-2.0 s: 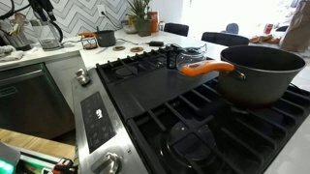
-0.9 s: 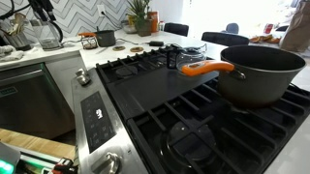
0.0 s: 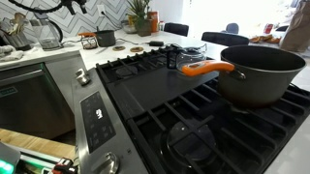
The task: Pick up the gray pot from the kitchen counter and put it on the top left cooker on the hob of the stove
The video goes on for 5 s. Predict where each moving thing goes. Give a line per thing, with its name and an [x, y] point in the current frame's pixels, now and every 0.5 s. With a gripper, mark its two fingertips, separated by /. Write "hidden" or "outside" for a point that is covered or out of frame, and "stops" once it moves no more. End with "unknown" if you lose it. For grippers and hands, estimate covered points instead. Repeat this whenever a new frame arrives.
gripper: [85, 13]/[75, 15] [85, 12]/[74, 14] [85, 12]/[74, 14] [70, 16]/[58, 17] [75, 25]/[65, 26] [82, 29]/[73, 30] [84, 28]/[74, 29] [92, 33]/[82, 32] [95, 35]/[86, 34] [96, 35]/[87, 34] [95, 37]/[92, 36]

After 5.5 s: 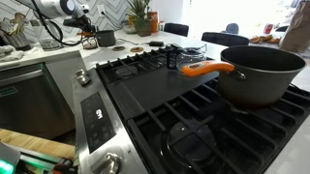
small gray pot with orange handle: [103, 38] [102, 36] [104, 32] [110, 21] [117, 12] [130, 16] [137, 20] [138, 23] [147, 29] [152, 34] [156, 38]
gripper: [95, 37]/[92, 36] [95, 33]/[92, 32] [97, 30]/[94, 30] [97, 19]/[94, 19] [105, 9]/[103, 9] [114, 13]/[113, 12] [120, 16]/[119, 15] [119, 18]/[119, 17] [127, 25]/[128, 24] [133, 30]/[134, 28] [137, 33]/[138, 31]

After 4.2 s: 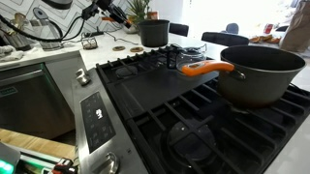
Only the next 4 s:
small gray pot with orange handle: [150, 32] [154, 36] [158, 39] [158, 42] stops
gripper: [130, 27]/[131, 25] [135, 32]/[136, 30] [137, 35]/[139, 33] [138, 37]/[139, 36] [139, 39]/[140, 37] [139, 39]/[140, 38] [139, 36]/[141, 33] [132, 27]/[133, 23] [111, 19]/[109, 16]

